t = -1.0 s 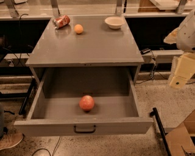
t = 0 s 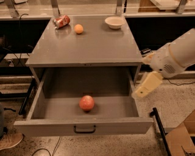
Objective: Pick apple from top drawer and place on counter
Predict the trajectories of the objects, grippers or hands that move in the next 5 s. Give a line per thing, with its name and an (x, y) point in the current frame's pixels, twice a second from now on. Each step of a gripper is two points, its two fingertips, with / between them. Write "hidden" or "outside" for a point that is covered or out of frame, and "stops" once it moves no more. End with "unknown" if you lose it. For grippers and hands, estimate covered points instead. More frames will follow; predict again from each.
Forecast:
robot gripper: (133, 96)/(143, 60) (114, 96)/(124, 65) (113, 94)/(124, 64) (97, 104)/(107, 74) (81, 111)/(92, 81) (85, 108)/(97, 80) (89, 105)/(103, 79) (90, 105)/(105, 81) (88, 108)/(103, 84) (84, 110)/(97, 88) (80, 110)/(90, 90)

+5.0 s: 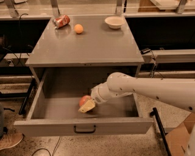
red apple: (87, 103) (86, 101) (91, 94) (96, 85) (99, 77) (102, 70) (108, 54) (106, 43) (104, 38) (103, 39) (102, 40)
robot gripper: (80, 110)/(90, 90) (79, 107)/(86, 94) (83, 101)/(90, 87) (88, 92)/(95, 77) (90, 84)/(98, 69) (93, 77)/(101, 62) (99, 59)/(106, 45) (97, 48)/(105, 35) (96, 41)/(103, 31) (95, 42)/(102, 32) (94, 43)/(101, 33)

